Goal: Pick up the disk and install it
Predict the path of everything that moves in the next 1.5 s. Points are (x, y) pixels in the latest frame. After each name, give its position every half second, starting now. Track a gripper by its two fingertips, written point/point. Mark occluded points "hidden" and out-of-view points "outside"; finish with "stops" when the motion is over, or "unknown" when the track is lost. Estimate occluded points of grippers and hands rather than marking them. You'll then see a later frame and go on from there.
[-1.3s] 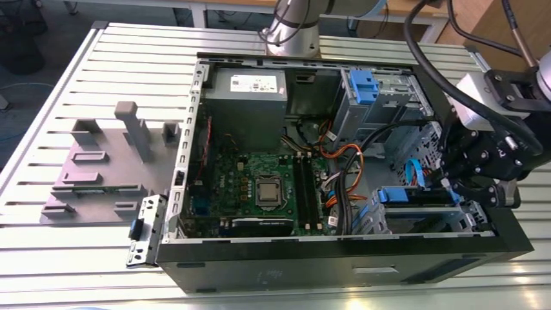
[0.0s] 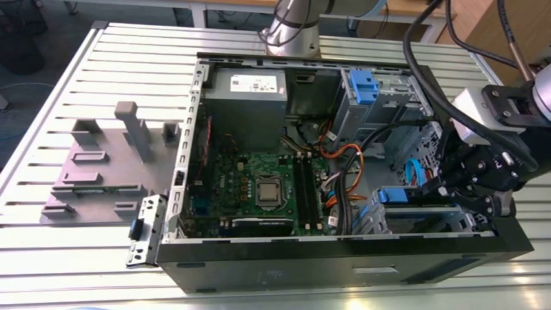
gripper: (429, 191)/(429, 192) (429, 192)/(429, 193) (435, 187)/(435, 188) (441, 186)/(441, 186)

